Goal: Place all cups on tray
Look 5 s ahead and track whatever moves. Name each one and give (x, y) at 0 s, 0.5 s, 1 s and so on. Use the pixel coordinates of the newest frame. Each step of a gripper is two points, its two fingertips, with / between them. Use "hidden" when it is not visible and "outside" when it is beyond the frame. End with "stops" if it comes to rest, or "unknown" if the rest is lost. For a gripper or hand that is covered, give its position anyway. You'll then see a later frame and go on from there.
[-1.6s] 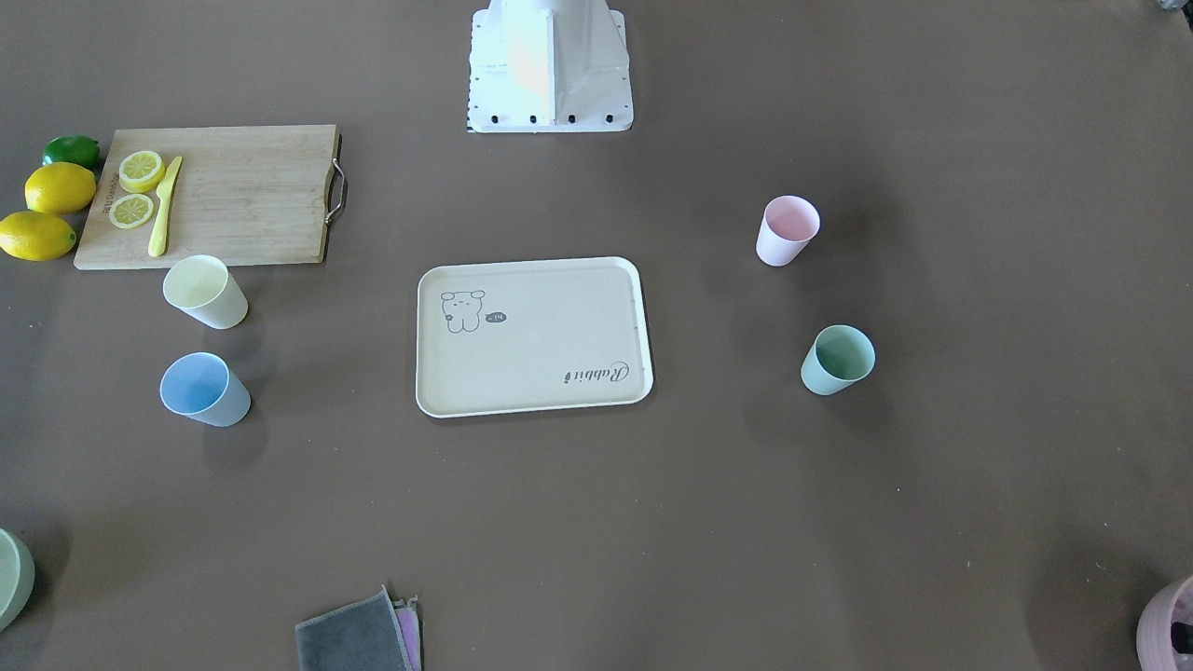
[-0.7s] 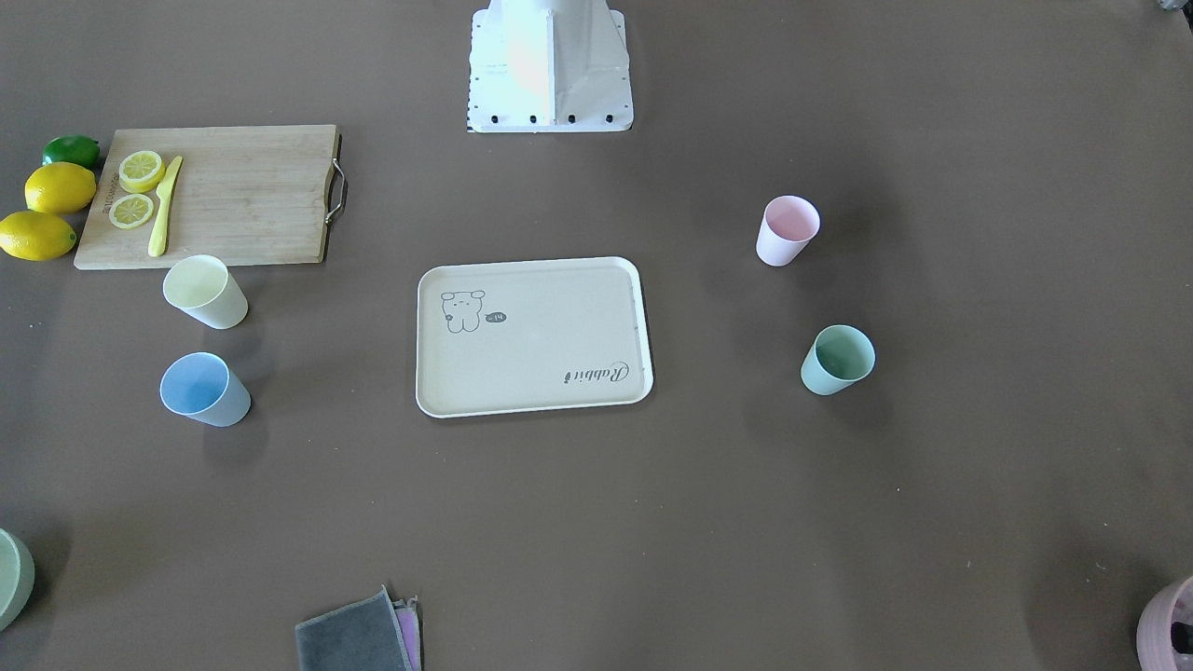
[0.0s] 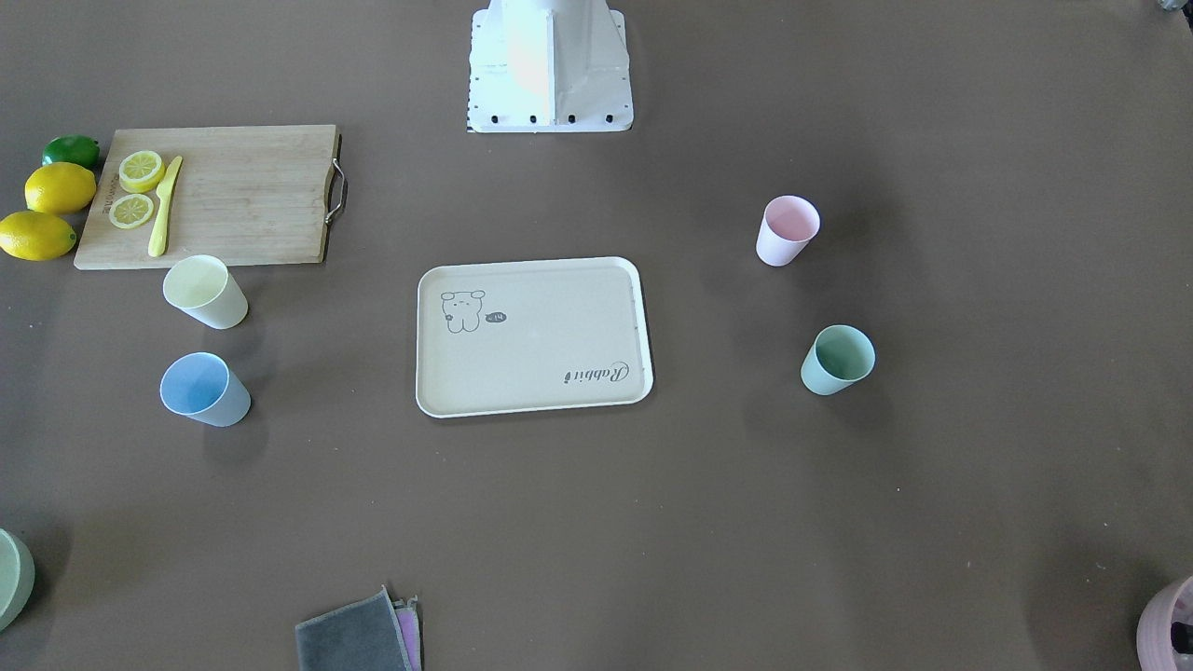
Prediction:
pale yellow cup: (205, 291) (205, 291) (205, 291) (205, 291) (205, 291) (205, 291) (205, 291) (205, 291) (219, 287) (254, 278) (290, 269)
robot's left gripper: outside outside outside outside/(1175, 299) outside/(1124, 306) (1183, 318)/(1113, 306) (1183, 316)/(1113, 304) (1181, 314)/(1112, 302) (1163, 312)/(1096, 300) (1023, 297)/(963, 291) (909, 264)/(851, 256)
robot's right gripper: outside outside outside outside (13, 308)/outside (119, 288)/(47, 300) (188, 284)/(122, 291) (201, 284)/(165, 288) (199, 276)/(197, 277) (206, 265)/(204, 265) (269, 265)/(267, 265)

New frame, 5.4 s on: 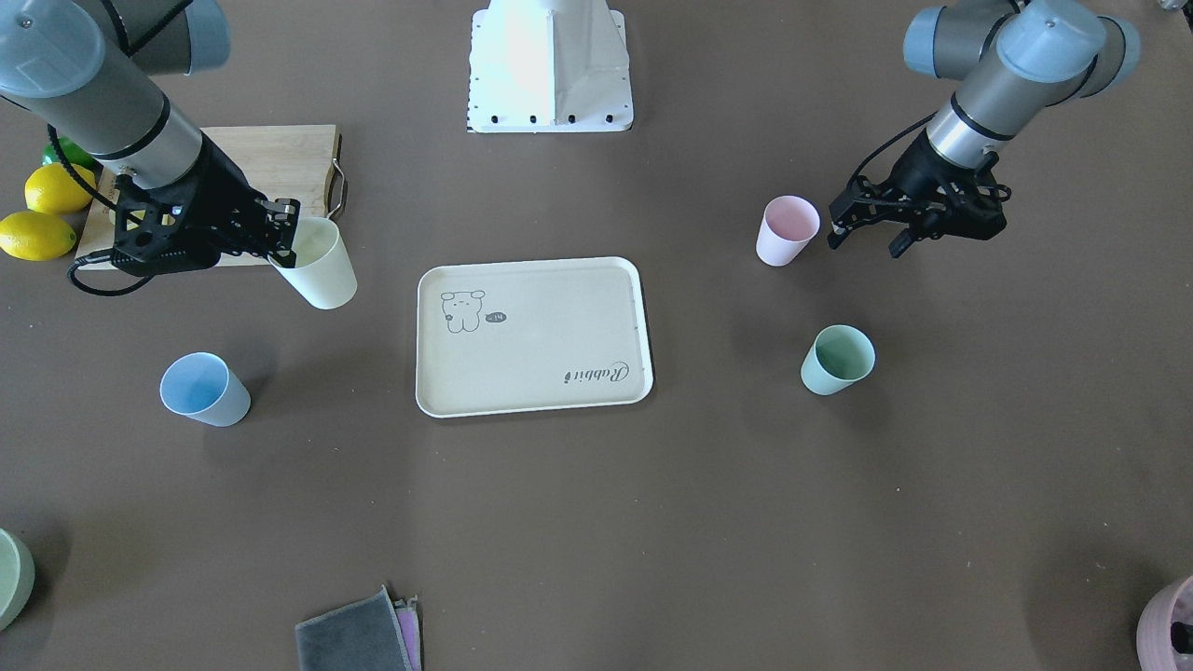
pale yellow cup: (315, 263) (361, 274) (408, 286) (431, 295) (446, 303) (461, 310) stops
pink cup: (787, 229) (781, 229) (775, 229) (728, 235) (668, 243) (607, 251) (581, 259) (578, 264) stops
blue cup: (205, 388) (205, 388) (205, 388) (205, 388) (205, 388) (205, 388) (205, 388) (205, 387) (206, 386) (207, 384) (234, 382)
robot's left gripper: (873, 244)/(816, 233) (837, 234)/(788, 225) (798, 235)/(793, 234) (764, 252)/(762, 252) (682, 256)/(680, 256) (627, 259)/(625, 259) (602, 263)/(600, 263) (610, 273)/(603, 273) (643, 276)/(588, 276) (670, 285)/(610, 284) (726, 311)/(663, 307)
robot's right gripper: (308, 265)/(305, 265) (347, 273)/(344, 273) (387, 287)/(384, 287) (417, 292)/(415, 292) (443, 306)/(439, 306) (445, 319)/(388, 322) (327, 365)/(251, 369) (201, 407)/(121, 413) (177, 384)/(103, 392) (223, 370)/(157, 376) (234, 387)/(213, 390)

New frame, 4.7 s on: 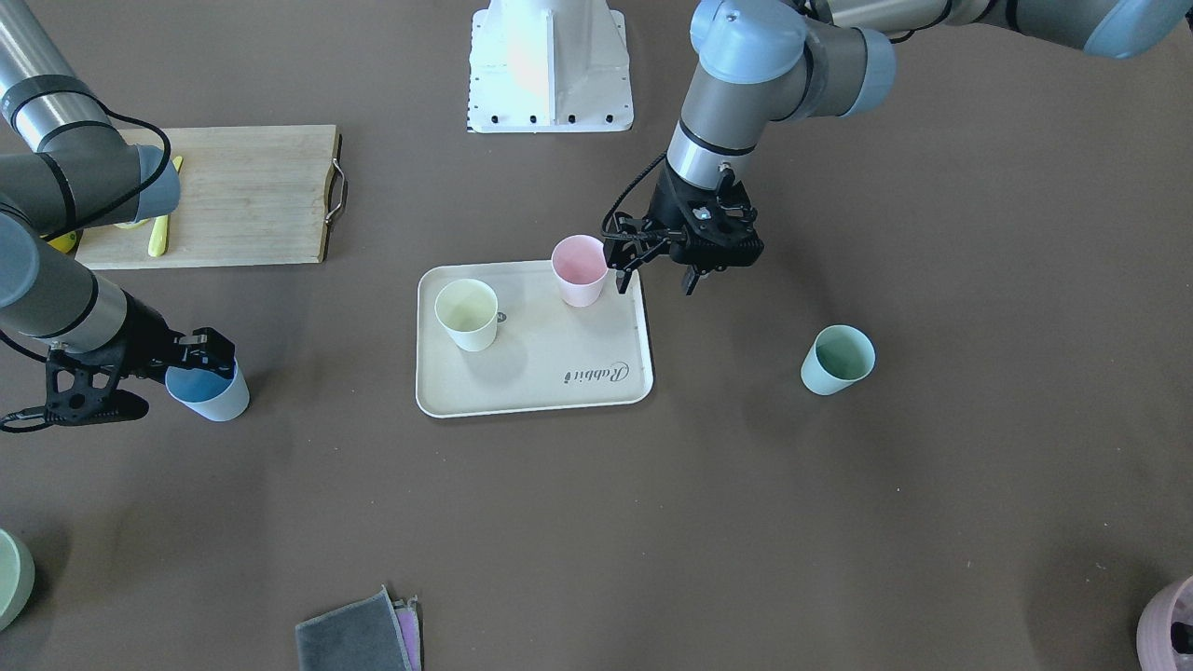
blue cup: (207, 384) (246, 382) (285, 380) (328, 377) (377, 373) (426, 369) (458, 370) stops
green cup: (839, 358) (839, 358) (839, 358) (837, 358) (832, 357) (827, 356) (810, 356) (747, 346) (670, 339) (598, 337) (596, 350)
robot's left gripper: (684, 292)/(624, 291) (747, 319)/(685, 314) (855, 346)/(800, 340) (961, 356)/(891, 346) (934, 365)/(866, 358) (882, 362)/(835, 356) (836, 369)/(834, 369) (779, 356)/(777, 356) (675, 326)/(672, 327) (624, 339)/(621, 339) (626, 356)/(614, 357)
robot's right gripper: (231, 372)/(172, 378) (234, 391)/(228, 392) (279, 381)/(277, 381) (367, 370)/(365, 371) (419, 361)/(416, 361) (427, 362)/(425, 362) (434, 373)/(432, 374) (451, 379)/(410, 381) (400, 387)/(324, 389) (298, 395)/(219, 400) (242, 400)/(159, 403)

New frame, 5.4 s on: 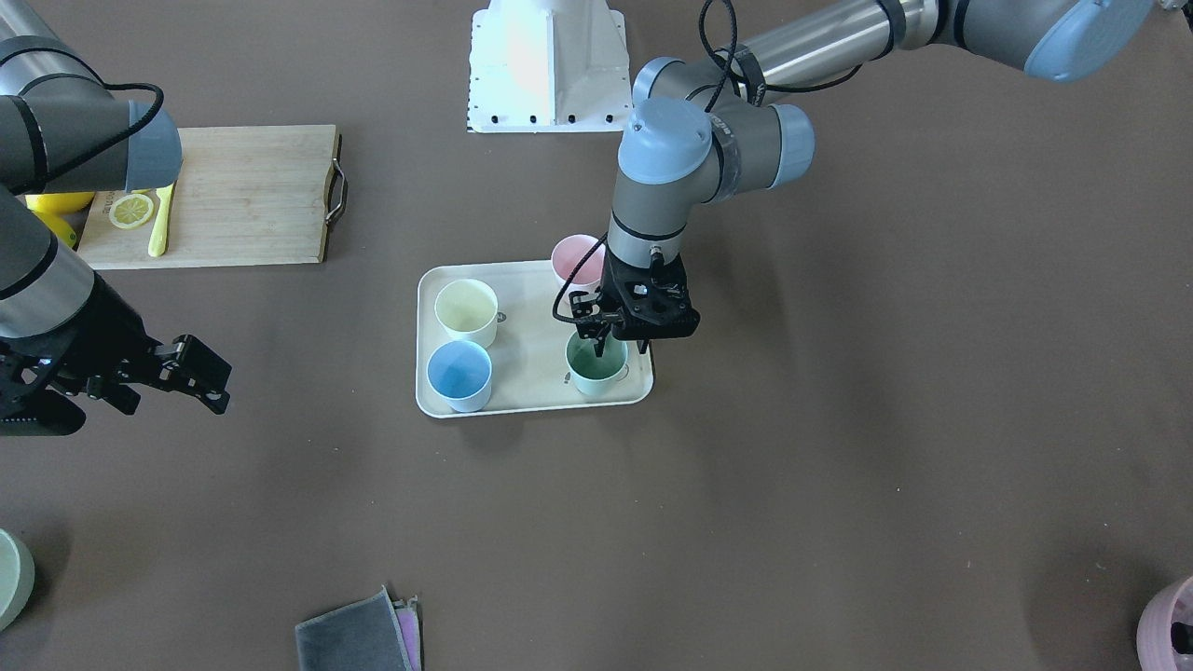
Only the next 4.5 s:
robot's left gripper: (651, 348)/(607, 349) (793, 343)/(718, 339) (1001, 361)/(914, 351) (1126, 332)/(1042, 327) outside outside outside stops
robot's right gripper: (208, 407)/(124, 409) (131, 413)/(45, 412) (6, 416)/outside outside outside outside stops

